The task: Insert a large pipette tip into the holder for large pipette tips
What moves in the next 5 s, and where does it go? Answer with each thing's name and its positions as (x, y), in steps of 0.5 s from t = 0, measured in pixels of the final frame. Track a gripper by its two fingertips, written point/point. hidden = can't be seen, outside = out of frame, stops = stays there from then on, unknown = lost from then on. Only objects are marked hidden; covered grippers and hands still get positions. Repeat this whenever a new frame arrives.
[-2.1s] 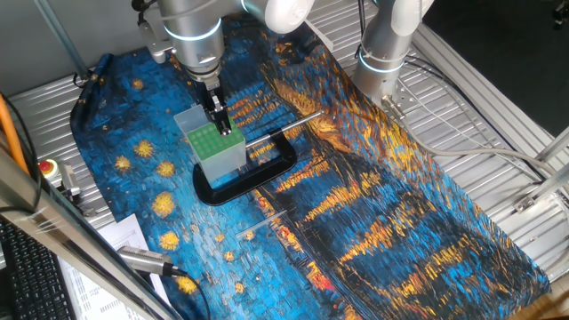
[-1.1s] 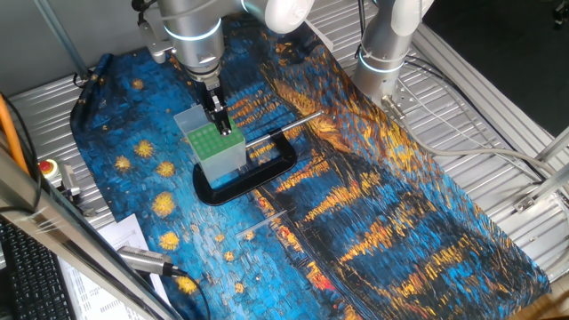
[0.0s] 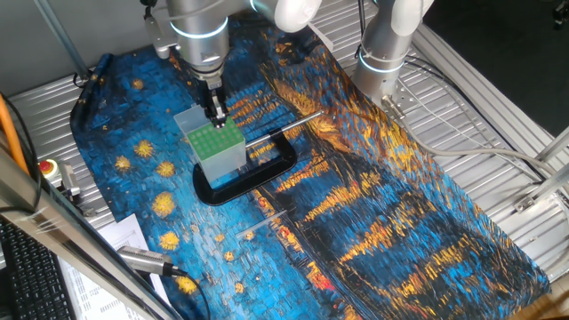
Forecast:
gripper: (218, 128)/(214, 120) (215, 133)/(215, 133) (210, 136)/(210, 136) (212, 135)/(212, 135) (212, 135)/(212, 135) (211, 136)/(211, 136) (213, 145)/(213, 145) (232, 174)/(232, 174) (234, 176)/(234, 176) (241, 192)/(241, 192) (247, 203)/(243, 197)

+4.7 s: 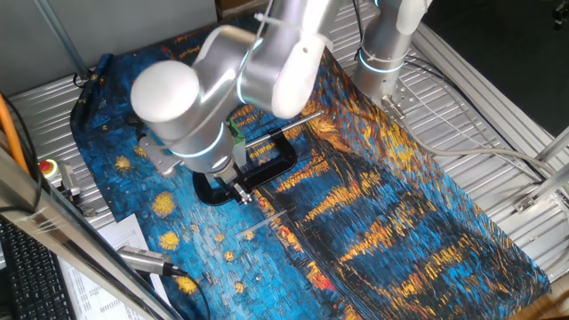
gripper: (244, 197)/(241, 193) (247, 206)/(243, 200) (246, 210)/(243, 203) (251, 218)/(247, 212) (265, 234)/(257, 222) (265, 235)/(258, 221) (264, 236)/(256, 223) (263, 237)/(256, 225) (263, 237)/(256, 224) (255, 232)/(248, 220) (254, 231)/(250, 222)

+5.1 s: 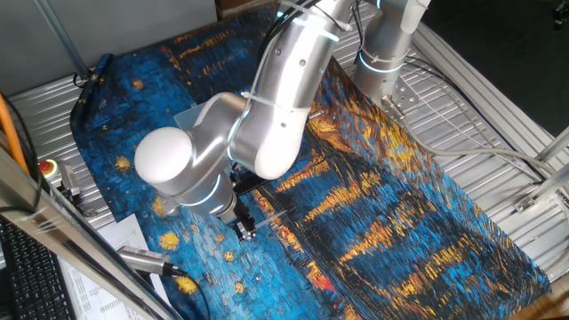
clear large pipette tip: (260, 224) (260, 224) (260, 224) (260, 224) (260, 224) (260, 224) (260, 224) (262, 225) (262, 223) (258, 208) (252, 196)
gripper: (253, 231)/(249, 224) (250, 236)/(246, 226) (247, 242)/(240, 229) (245, 237)/(242, 231) (244, 238)/(241, 231) (243, 239)/(240, 233) (243, 239)/(240, 232) (243, 239)/(240, 233) (242, 237)/(240, 234) (240, 229)/(238, 225) (231, 215)/(228, 212)

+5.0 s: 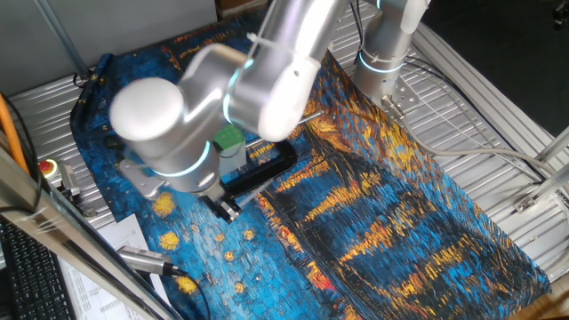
clear large pipette tip: (252, 196) (244, 184) (235, 179) (229, 177) (225, 176) (223, 175) (222, 174) (221, 173) (219, 179) (219, 182) (222, 177)
gripper: (231, 215)/(228, 212) (224, 212)/(220, 210) (224, 211)/(219, 210) (223, 211)/(219, 211) (224, 210)/(219, 210) (224, 209)/(220, 210) (226, 207)/(221, 209) (224, 208)/(220, 209) (224, 194)/(219, 195) (219, 183)/(215, 185) (220, 176)/(216, 178)

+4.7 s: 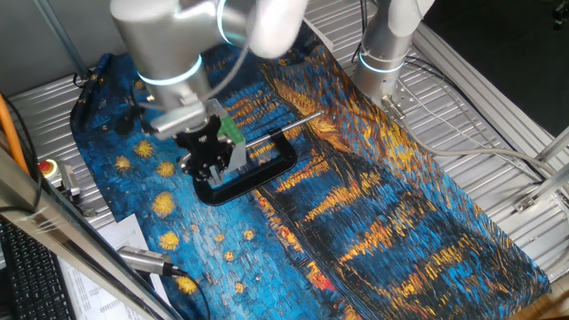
clear large pipette tip: (220, 181) (223, 174) (225, 169) (225, 168) (228, 165) (233, 161) (232, 156) (231, 152) stops
gripper: (219, 179)/(215, 181) (221, 172)/(218, 174) (225, 161)/(222, 163) (225, 162)/(221, 164) (225, 160)/(221, 163) (230, 152)/(226, 154) (230, 147)/(226, 149) (230, 146)/(226, 148) stops

